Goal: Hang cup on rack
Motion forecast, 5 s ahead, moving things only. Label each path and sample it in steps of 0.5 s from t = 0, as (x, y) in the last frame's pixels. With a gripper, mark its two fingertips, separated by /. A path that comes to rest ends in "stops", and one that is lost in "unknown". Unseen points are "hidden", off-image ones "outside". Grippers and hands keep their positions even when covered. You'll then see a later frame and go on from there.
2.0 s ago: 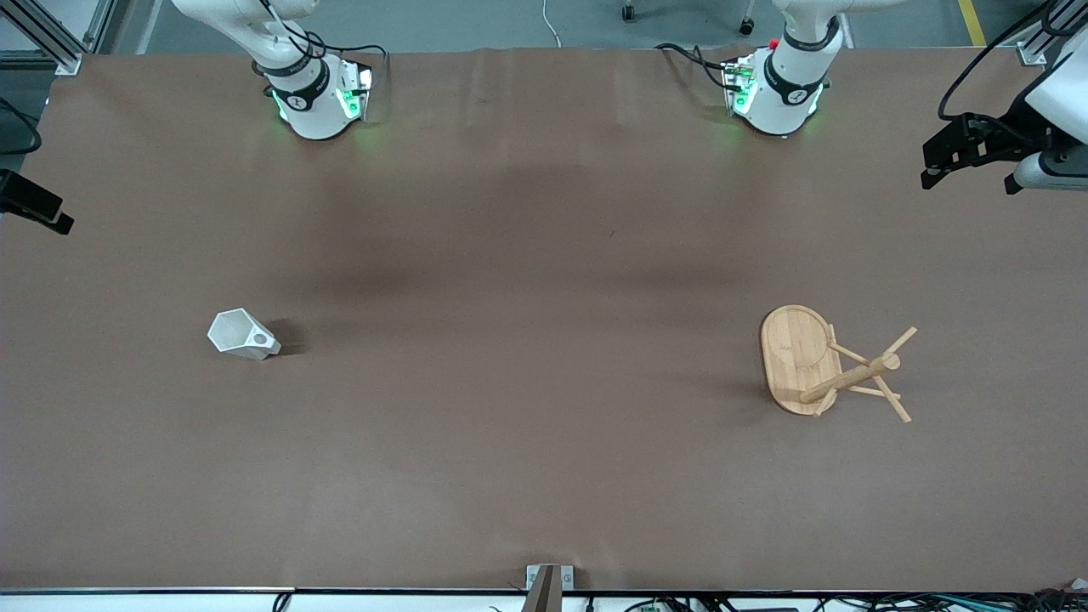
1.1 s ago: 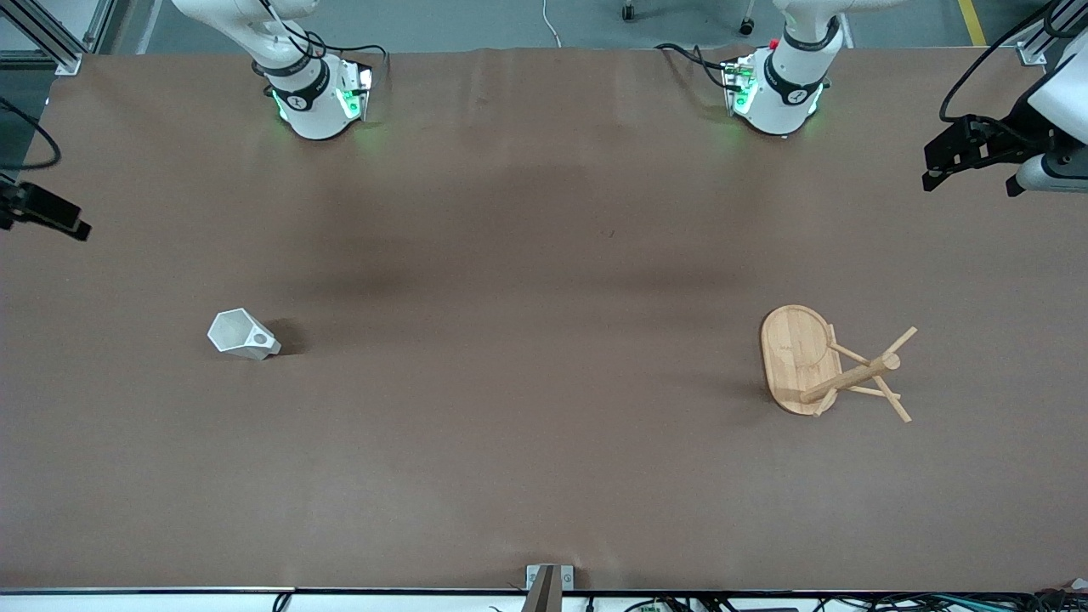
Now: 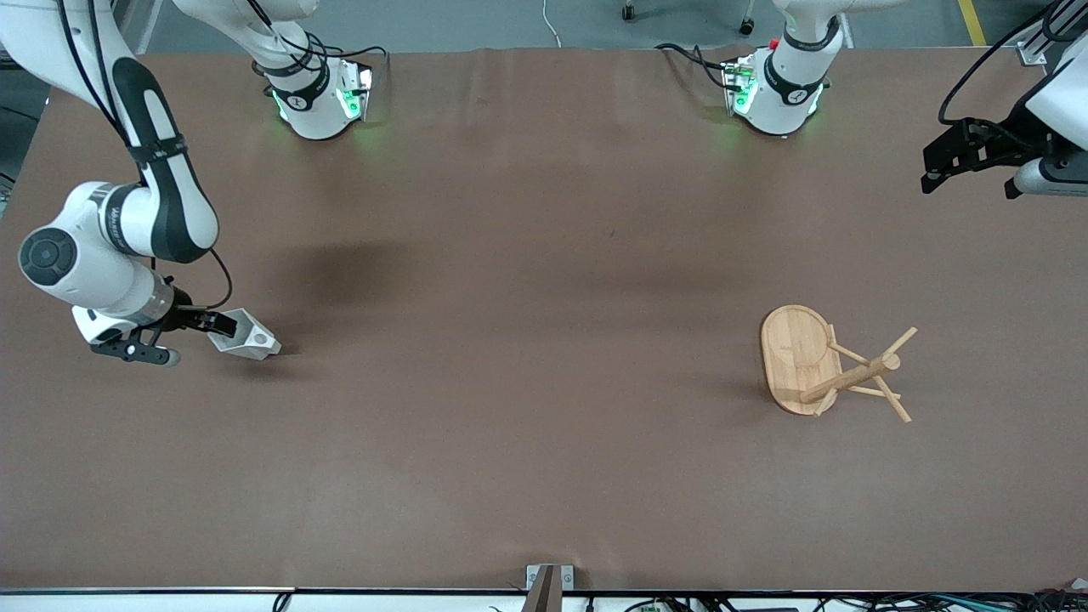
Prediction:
white faceted cup: (243, 335) (243, 335) (243, 335) (251, 333) (356, 318) (479, 275) (553, 241) (576, 225) (585, 214) stops
robot's left gripper: (926, 187)/(1004, 192) (927, 187)/(1004, 192) (926, 186)/(1003, 191) (925, 182)/(1001, 187) (844, 183)/(916, 198) (703, 159)/(763, 195) (607, 174)/(648, 227) (593, 176)/(620, 233) (594, 171)/(613, 230) (600, 176)/(617, 233) (596, 179)/(610, 226)
robot's right gripper: (187, 324)/(230, 332) (212, 327)/(237, 333) (231, 330)/(233, 330) (211, 336)/(213, 336) (325, 328)/(326, 327) (474, 278)/(475, 278) (547, 241)/(548, 241) (566, 224)/(567, 223) (578, 213)/(578, 212) (581, 206)/(582, 205) (581, 205)/(581, 204)

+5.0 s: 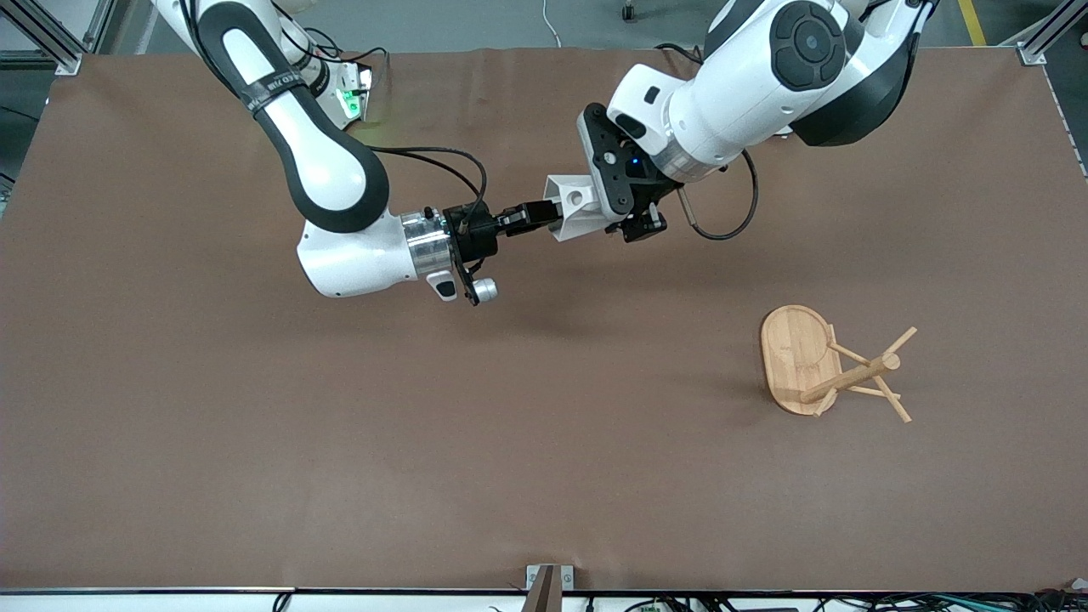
white faceted cup: (587, 206) (583, 207) (578, 212) (609, 250) (641, 289) (708, 315) (758, 334) (767, 337) (772, 334) (788, 333) (798, 337)
robot's left gripper: (597, 179)/(610, 227) (593, 181)/(606, 228) (594, 186)/(608, 232) (600, 208)/(619, 253) (639, 251)/(675, 284) (705, 293)/(748, 310) (739, 300)/(783, 310) (749, 304)/(791, 315) (745, 309)/(785, 321) (770, 306)/(809, 318) (777, 309)/(816, 322)
robot's right gripper: (581, 204)/(582, 204) (574, 197)/(585, 192) (511, 234)/(535, 233) (344, 300)/(382, 314) (145, 313)/(186, 339) (56, 249)/(110, 267) outside/(64, 219) outside/(67, 220) stops

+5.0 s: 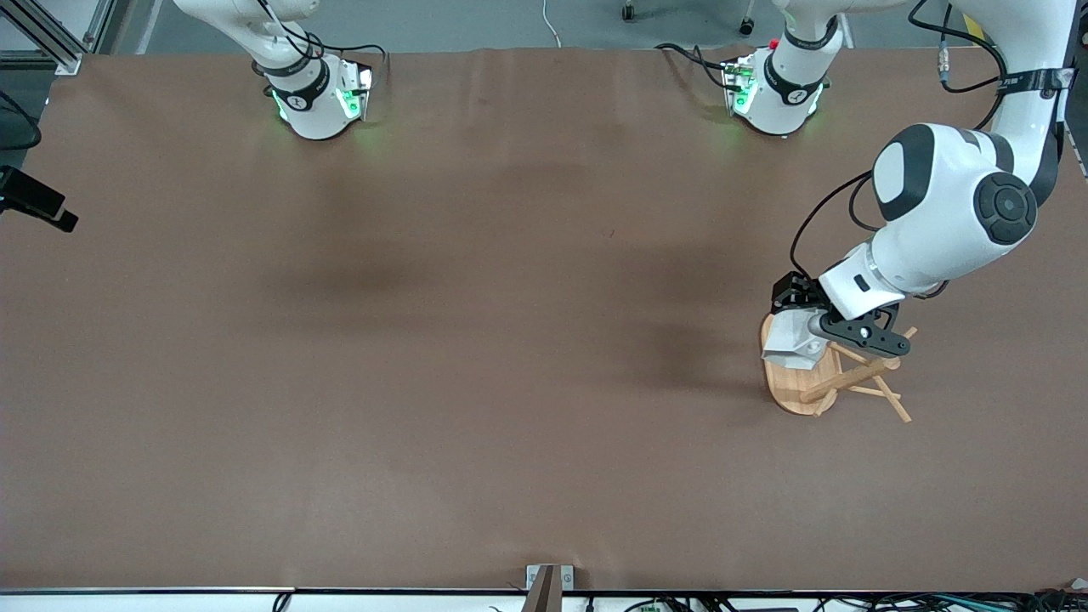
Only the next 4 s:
white faceted cup: (797, 337) (811, 342) (816, 346) (823, 364) (828, 371) stops
robot's left gripper: (777, 309)/(816, 322) (791, 315)/(830, 328) (796, 320)/(836, 332) (799, 323)/(841, 335) (806, 318)/(859, 331) (839, 259)/(900, 269) (893, 224)/(965, 232) (905, 195)/(977, 197) (923, 191)/(999, 192)

